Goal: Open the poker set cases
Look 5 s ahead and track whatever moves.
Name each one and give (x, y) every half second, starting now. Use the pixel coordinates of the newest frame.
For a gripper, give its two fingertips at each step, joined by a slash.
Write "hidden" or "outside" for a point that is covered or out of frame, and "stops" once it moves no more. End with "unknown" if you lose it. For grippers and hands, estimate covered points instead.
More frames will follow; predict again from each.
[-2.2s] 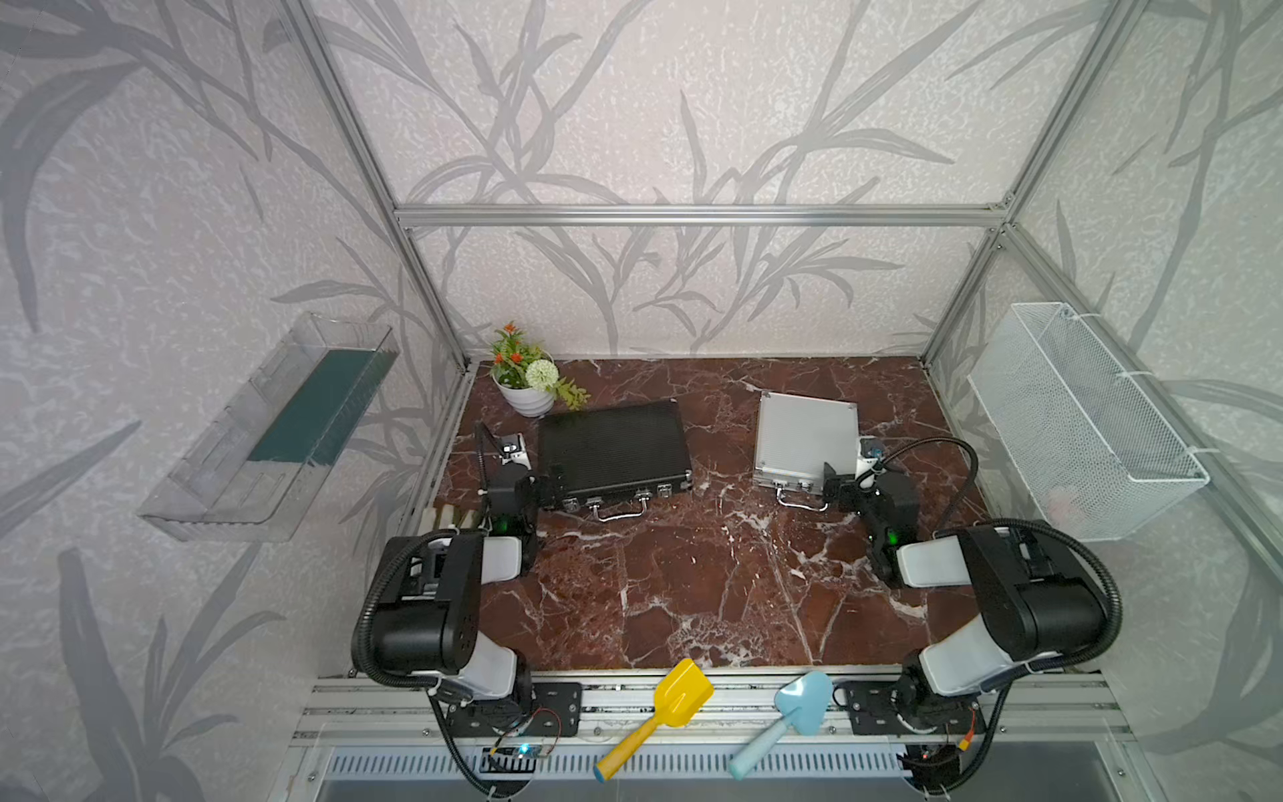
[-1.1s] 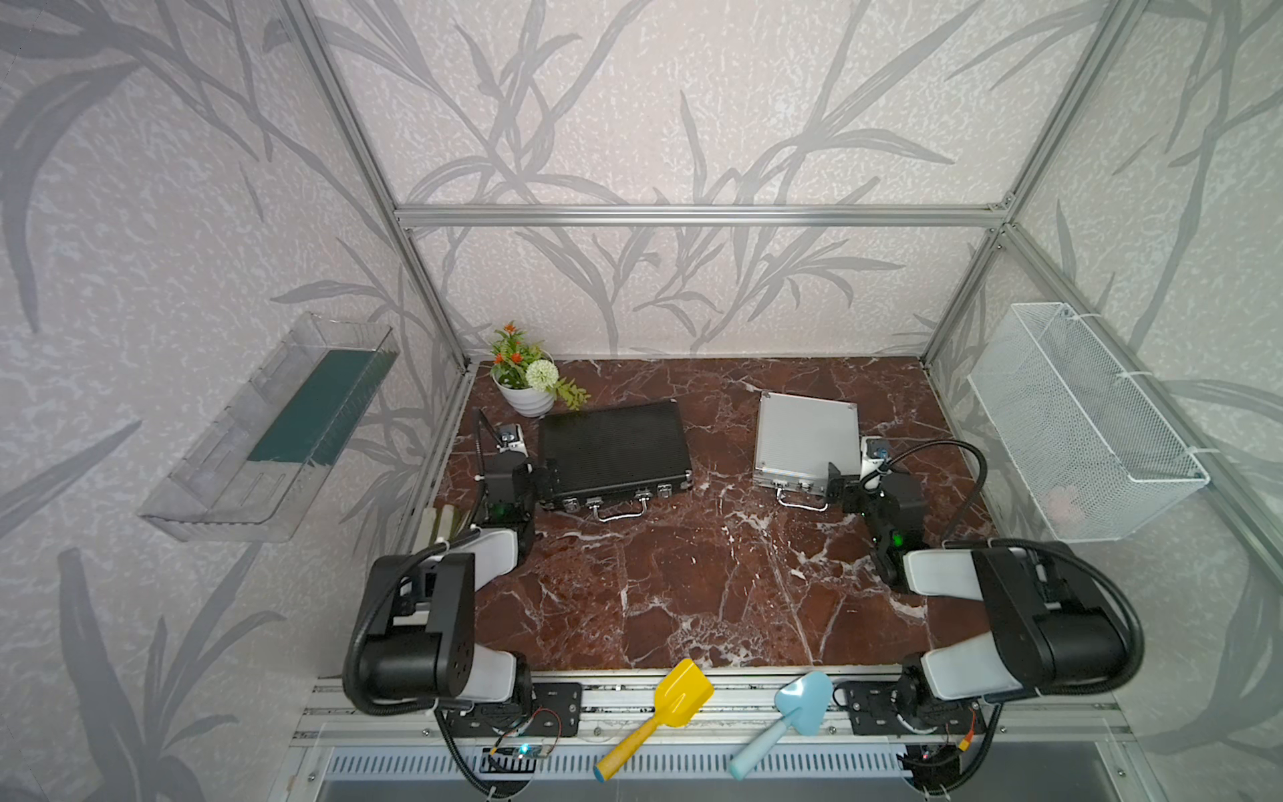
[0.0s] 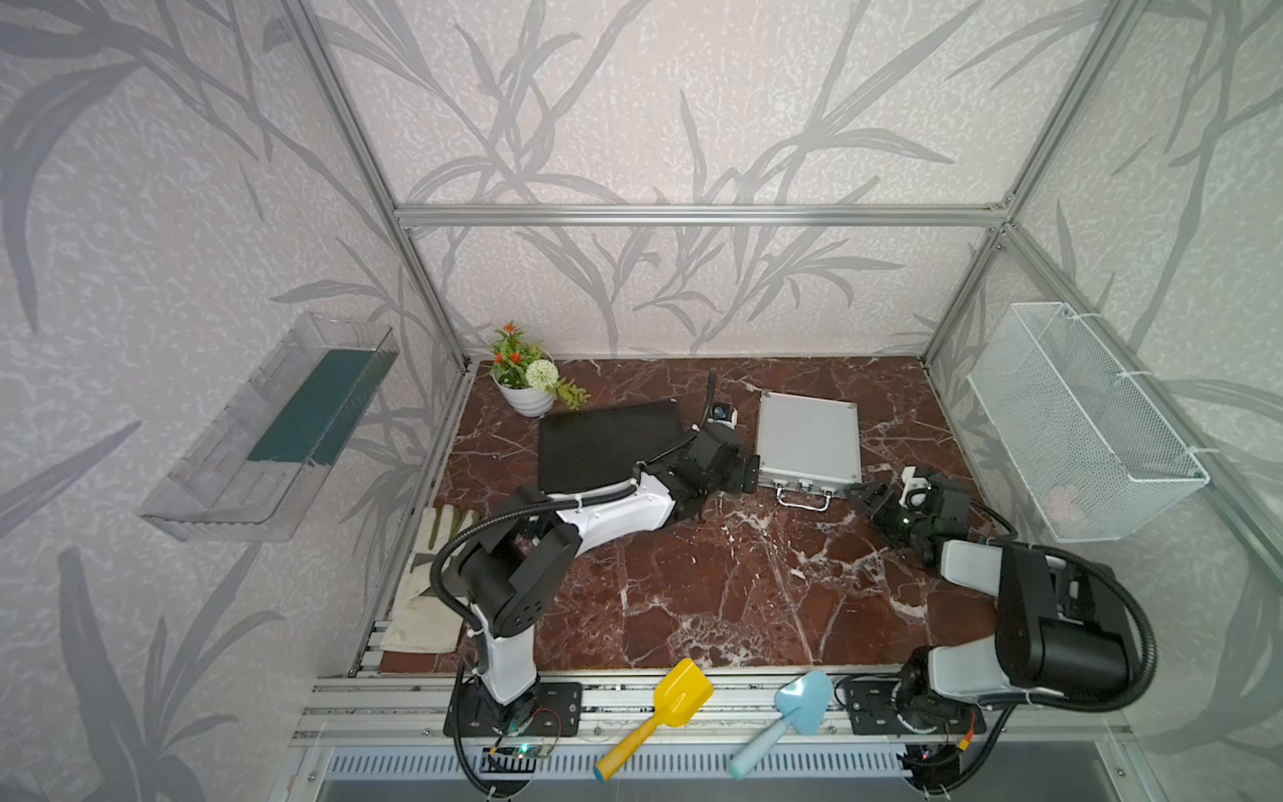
left gripper: (758, 459)/(754, 481) (770, 452)/(769, 476) (765, 449)/(768, 472) (768, 447)/(776, 469) (767, 444)/(776, 465) (766, 441)/(776, 462) (764, 438)/(775, 458) (758, 434)/(770, 451) (758, 428)/(770, 441) (760, 421)/(774, 433) (769, 415)/(783, 423)
right gripper: (852, 487)/(848, 501) (844, 469)/(852, 491) (843, 459)/(853, 484) (838, 459)/(848, 485) (836, 457)/(847, 483) (835, 455)/(847, 481) (836, 454)/(846, 482) (842, 458)/(846, 492) (844, 461)/(848, 497) (846, 461)/(848, 497) (842, 474)/(847, 508)

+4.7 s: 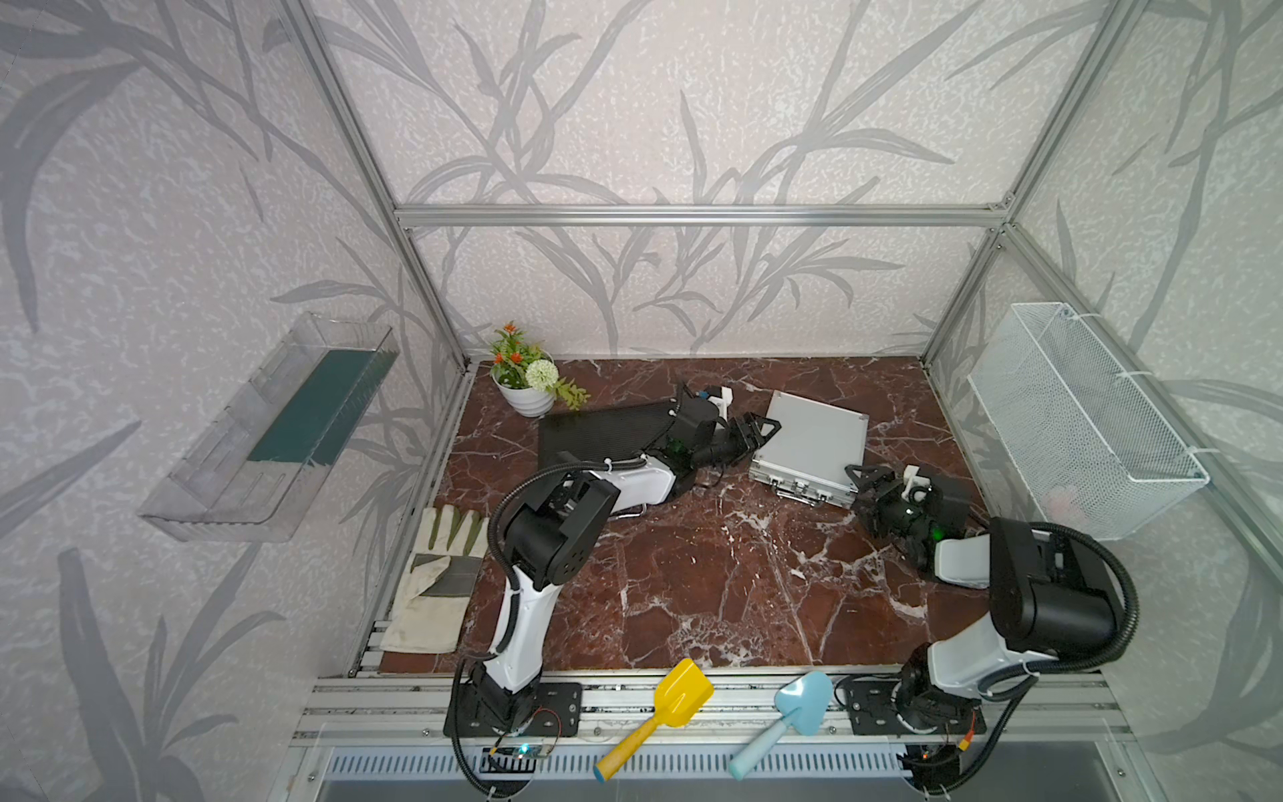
left gripper: (766, 417)/(780, 427) (772, 413)/(786, 421) (750, 417)/(764, 429) (752, 435)/(764, 451) (754, 433)/(768, 449) (756, 433)/(768, 447) (757, 440)/(771, 456) (766, 450)/(781, 464) (773, 454)/(788, 466) stops

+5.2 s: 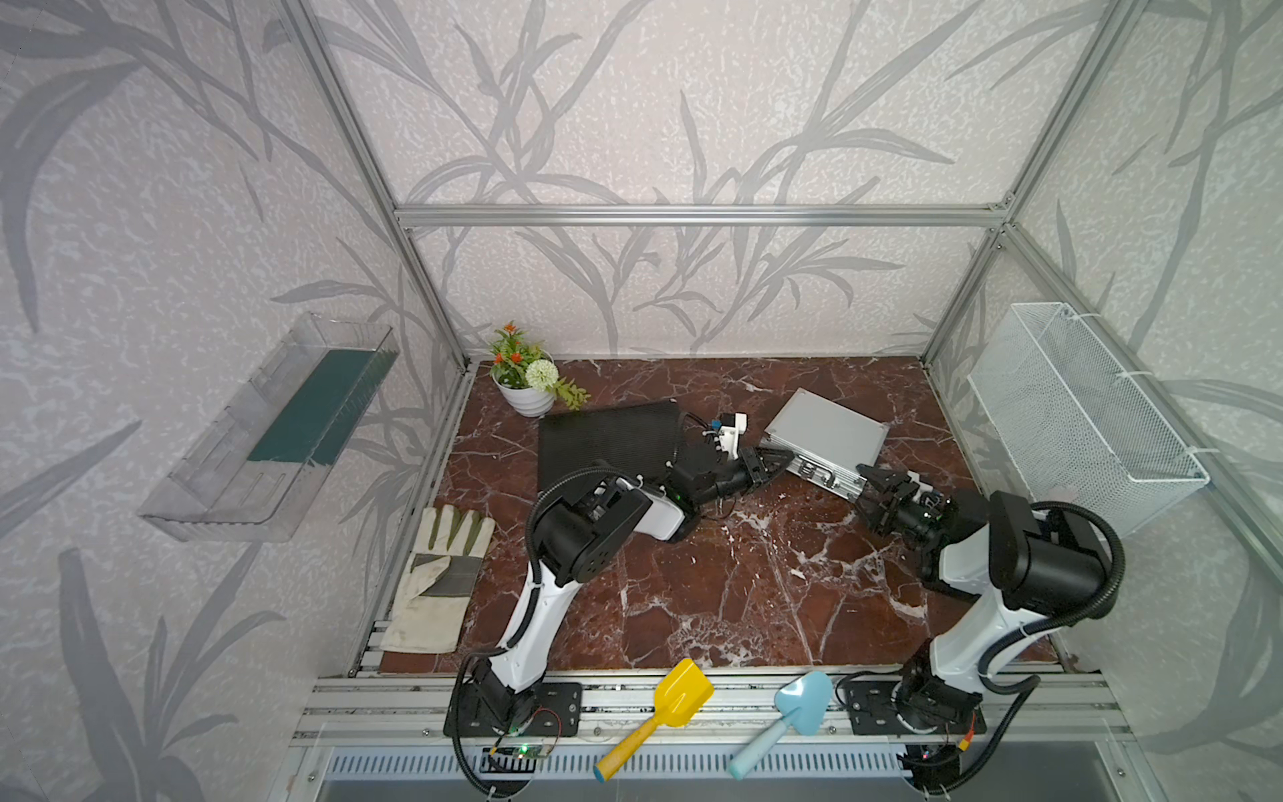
right gripper: (858, 467)/(856, 503) (858, 467)/(856, 503) (857, 468)/(855, 503) (856, 469)/(855, 504) (856, 469)/(856, 505) (856, 469)/(856, 503) (877, 464)/(865, 496) (850, 469)/(840, 499) (827, 454)/(820, 488) (818, 444)/(814, 476) (815, 445)/(811, 475)

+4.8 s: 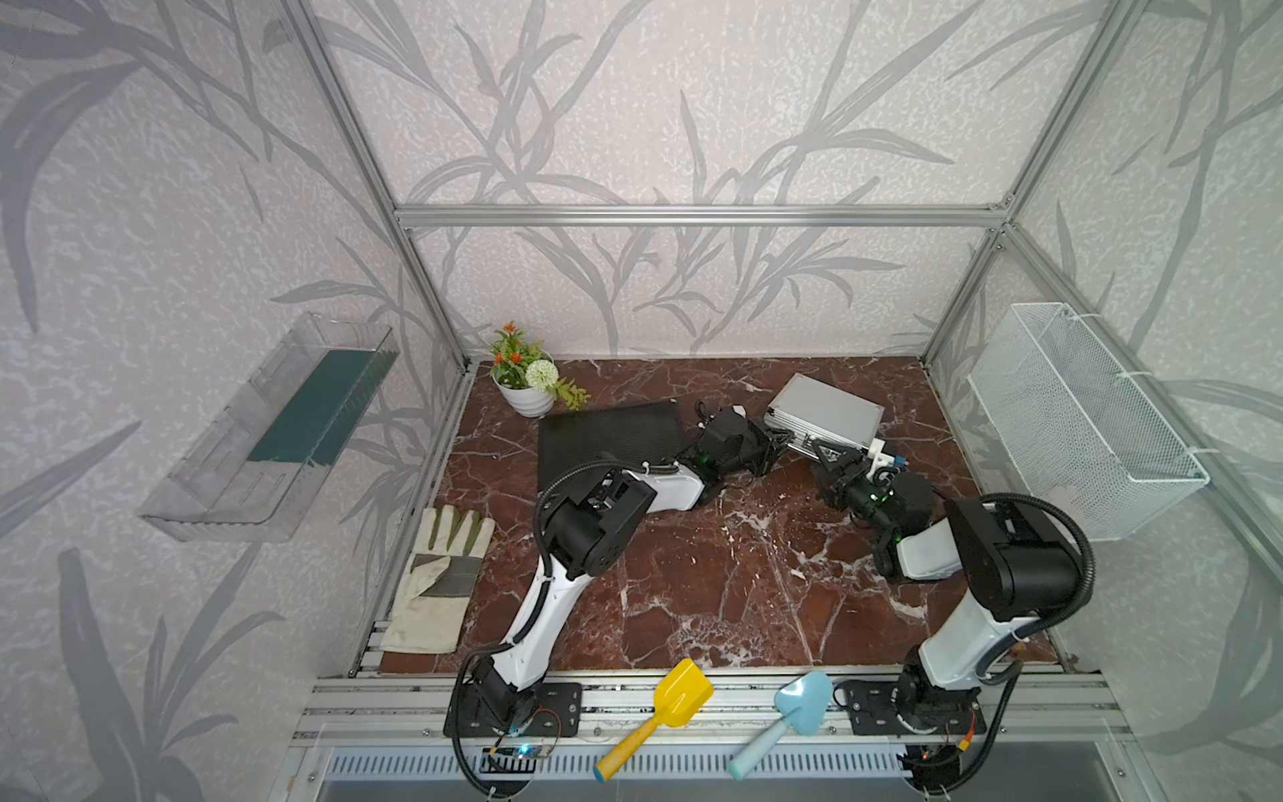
left gripper: (780, 427)/(794, 437) (808, 447)/(816, 463) (816, 445)/(826, 457) (816, 445)/(827, 456) (817, 444)/(829, 454) (818, 443)/(830, 452) (818, 442)/(830, 450) (818, 446)/(830, 454) (810, 461)/(820, 471) (802, 476)/(809, 488) (798, 481)/(804, 493)
right gripper: (814, 441)/(810, 473) (816, 453)/(814, 479) (840, 453)/(840, 479) (837, 453)/(839, 478) (836, 448)/(838, 474) (836, 445)/(838, 470) (838, 442)/(838, 466) (838, 447)/(838, 469) (830, 459)/(830, 480) (821, 471)/(823, 490) (812, 479)/(814, 495)

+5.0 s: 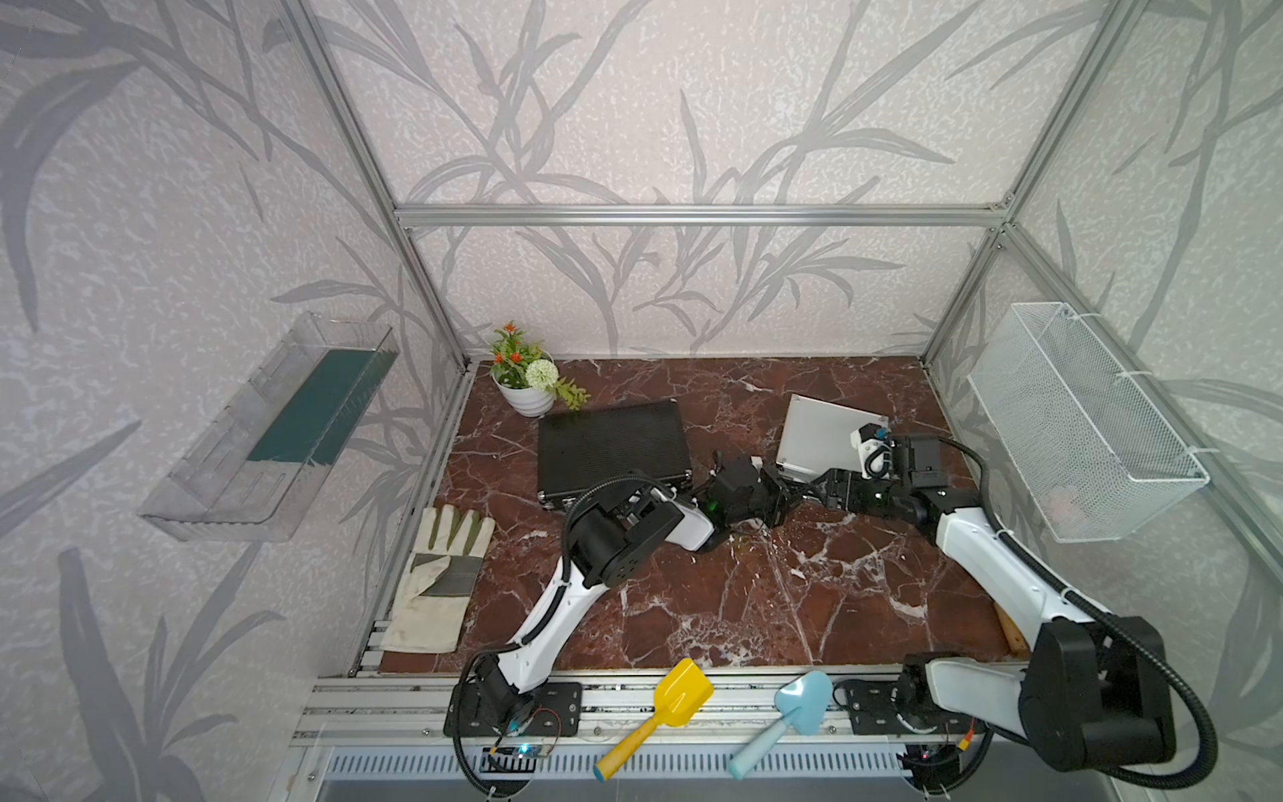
right gripper: (812, 479)/(814, 495) (804, 483)/(806, 499) (798, 485)/(800, 503) (788, 481)/(790, 499) (786, 478)/(788, 498) (785, 477)/(787, 497) (779, 475)/(781, 496) (777, 474)/(779, 495) (779, 475)/(781, 495) (803, 475)/(808, 495) (837, 469)/(848, 493)

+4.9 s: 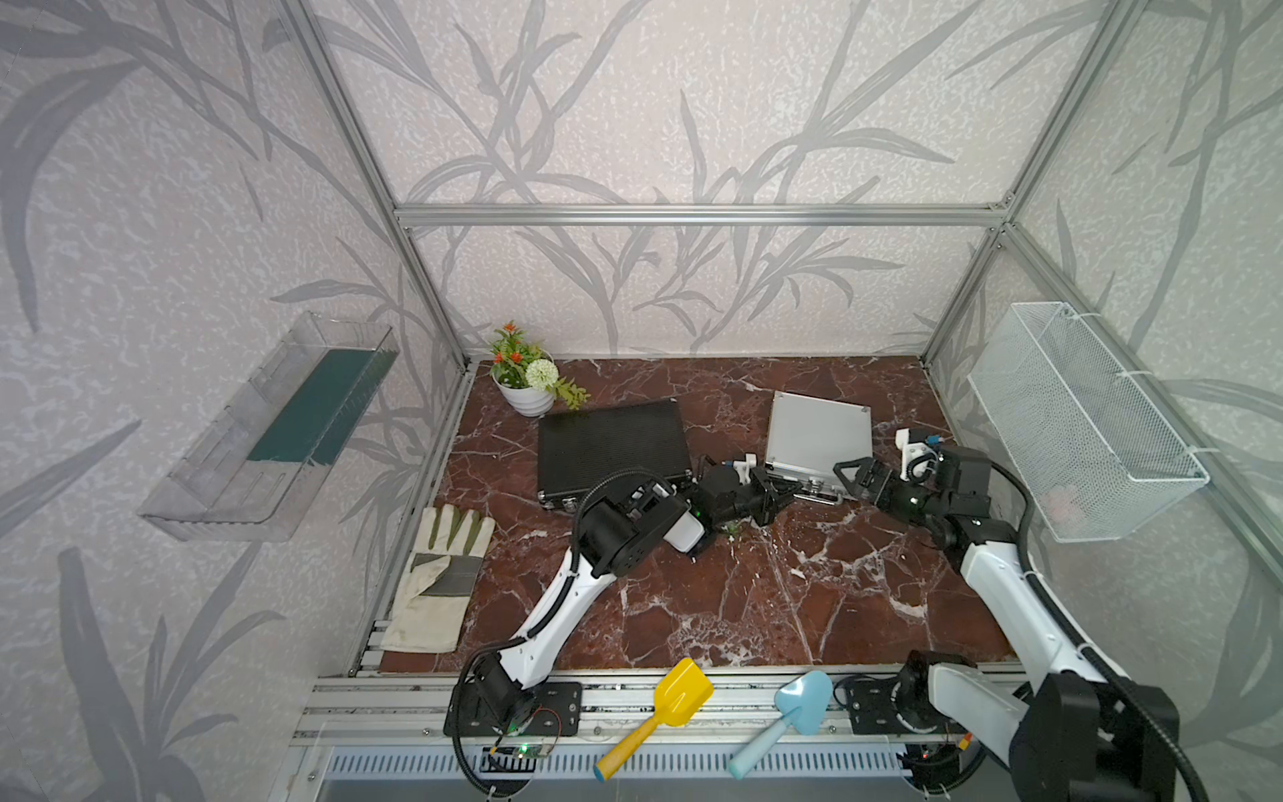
left gripper: (794, 477)/(800, 489) (805, 469)/(812, 479) (815, 464)/(823, 472) (818, 466)/(826, 474) (820, 467)/(828, 475) (821, 468)/(829, 476) (821, 470)/(829, 478) (818, 474)/(826, 483) (812, 479)/(820, 489) (813, 484)/(821, 494) (786, 495)/(790, 509)
right gripper: (834, 467)/(846, 491) (848, 478)/(856, 502) (857, 484)/(862, 509) (844, 470)/(849, 495) (837, 458)/(843, 485) (840, 454)/(846, 482) (840, 456)/(847, 484) (845, 473)/(852, 496) (849, 488)/(856, 508) (851, 494)/(857, 514) (849, 507)/(851, 527)

